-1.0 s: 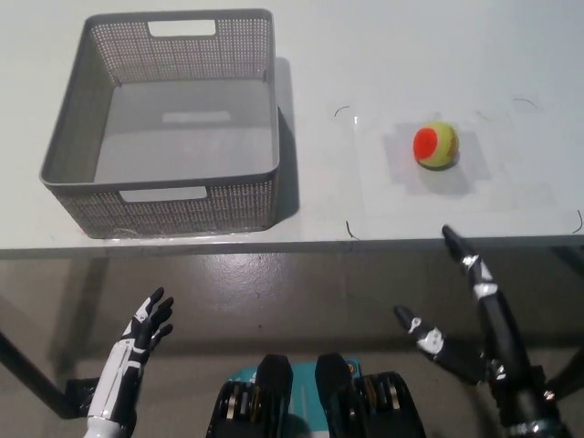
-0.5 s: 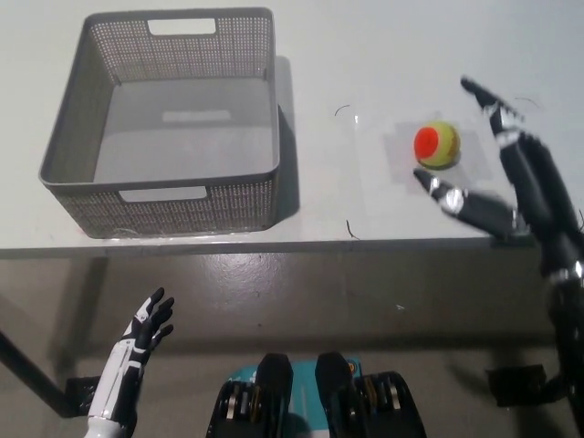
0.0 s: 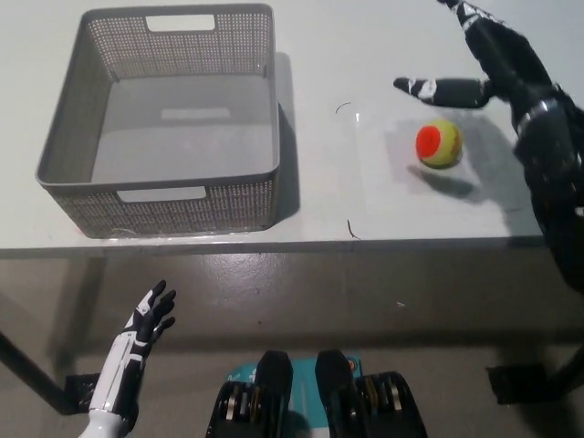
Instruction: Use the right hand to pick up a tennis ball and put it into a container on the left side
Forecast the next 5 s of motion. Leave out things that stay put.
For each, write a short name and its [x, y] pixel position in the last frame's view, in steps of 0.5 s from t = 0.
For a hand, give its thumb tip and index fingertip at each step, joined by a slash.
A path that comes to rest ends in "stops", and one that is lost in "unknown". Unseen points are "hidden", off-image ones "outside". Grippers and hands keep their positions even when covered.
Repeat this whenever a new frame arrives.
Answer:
yellow and orange tennis ball: [439, 143] [439, 143] [439, 143] [439, 143] [441, 145] [449, 139] [461, 114] [445, 27] hidden [191, 28] [173, 103]
left robot hand: [174, 319]/[164, 281] [176, 315]/[167, 277] [177, 314]/[168, 276] [177, 314]/[168, 276] [177, 301]/[168, 264] [177, 302]/[168, 264] [176, 301]/[167, 263] [173, 297]/[163, 260] [172, 302]/[162, 264] [178, 304]/[170, 267] [179, 300]/[173, 263]
right robot hand: [394, 83]/[437, 0] [411, 86]/[453, 20] [418, 121]/[458, 68] [399, 164]/[434, 117] [403, 168]/[442, 120] [428, 153]/[455, 114] [440, 124]/[472, 93] [421, 36]/[460, 7] outside [167, 46]/[198, 12] [152, 118]/[164, 60]

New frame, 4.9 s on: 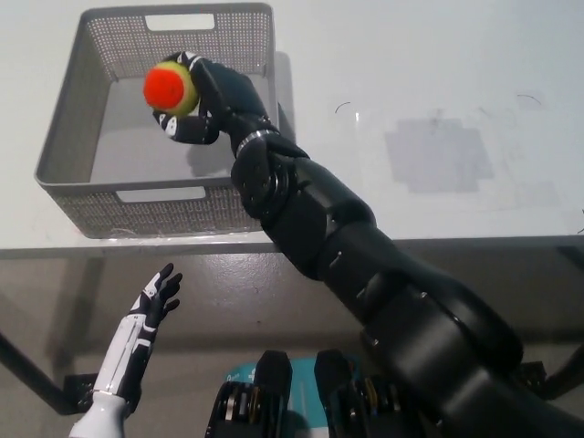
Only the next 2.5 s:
yellow and orange tennis ball: [172, 89] [181, 162] [173, 163] stops
right robot hand: [154, 111]/[163, 60] [144, 143]/[168, 61] [141, 64]/[185, 0] [247, 94]/[290, 0] [390, 249]/[439, 159] [406, 343]/[448, 266]

